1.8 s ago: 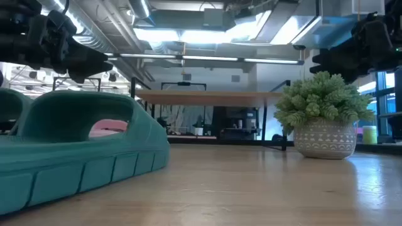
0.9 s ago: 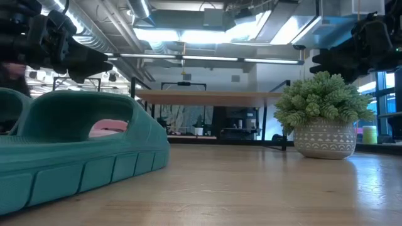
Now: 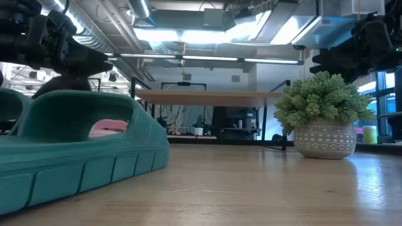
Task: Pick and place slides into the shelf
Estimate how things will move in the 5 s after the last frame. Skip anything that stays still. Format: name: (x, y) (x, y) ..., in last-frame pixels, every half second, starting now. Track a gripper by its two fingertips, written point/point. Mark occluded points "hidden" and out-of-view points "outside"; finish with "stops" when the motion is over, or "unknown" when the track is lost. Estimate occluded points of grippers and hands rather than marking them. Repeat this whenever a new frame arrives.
robot's right gripper: (312, 61)/(309, 70) (312, 61)/(309, 70) (312, 59)/(309, 68) (312, 59)/(309, 68) (312, 58)/(309, 68) (312, 59)/(309, 69) (312, 58)/(309, 69) (312, 56)/(309, 66) (310, 32)/(302, 43) (312, 23)/(308, 37) outside

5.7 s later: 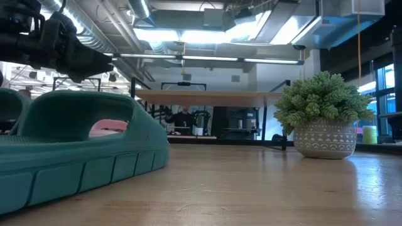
black slide sandal: hidden hidden hidden hidden hidden (275, 26) (245, 21) (239, 36) (242, 55) (244, 75) (244, 80)
robot's right gripper: outside outside outside outside outside (278, 16)/(278, 16) (232, 21)/(232, 21) (239, 53)/(239, 53) (237, 77)/(237, 77) (238, 86)/(238, 85) (237, 88)/(238, 84)

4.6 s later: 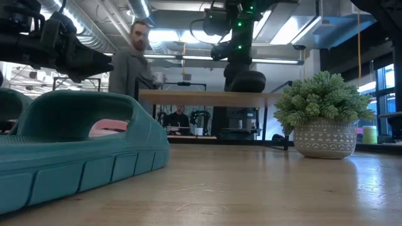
robot's right gripper: (237, 87)/(237, 85) (237, 88)/(238, 84) (237, 84)/(239, 79) (240, 85)/(241, 80) (243, 83)/(244, 78) (259, 43)/(262, 43) outside/(350, 10) outside outside outside outside

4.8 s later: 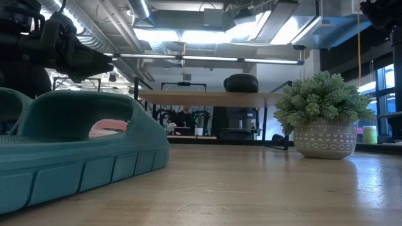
black slide sandal: hidden hidden hidden hidden hidden hidden (393, 63) (315, 37) (232, 18) (200, 9) (201, 30)
robot's right gripper: outside outside outside outside outside outside outside (323, 6)/(323, 6) (239, 8)/(239, 8) outside (213, 37)/(213, 37)

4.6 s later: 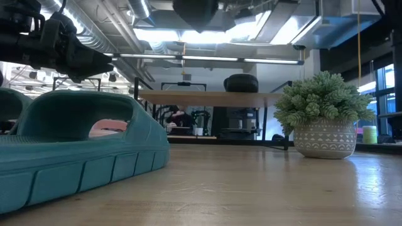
black slide sandal: (196, 8) (203, 35) (209, 63) (211, 74) stops
robot's right gripper: (202, 6)/(202, 6) (215, 44)/(215, 44) (216, 72)/(216, 72) (214, 75)/(214, 75) (213, 76)/(214, 74) (213, 76)/(214, 74) (214, 77)/(215, 75) (214, 77)/(215, 74) (212, 79)/(213, 76) (212, 83)/(215, 80) (214, 85)/(216, 83)

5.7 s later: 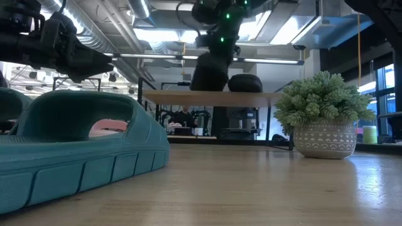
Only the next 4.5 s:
black slide sandal: (246, 83) (246, 83) (246, 83) (246, 83) (247, 83) (249, 83) (252, 83) stops
robot's right gripper: (212, 80)/(214, 78) (216, 79)/(219, 77) (216, 76)/(218, 74) (213, 78)/(216, 77) (212, 90)/(214, 88) (216, 87)/(218, 85) (214, 89)/(217, 87) (214, 88)/(216, 87) (212, 89)/(217, 86) (211, 90)/(219, 85)

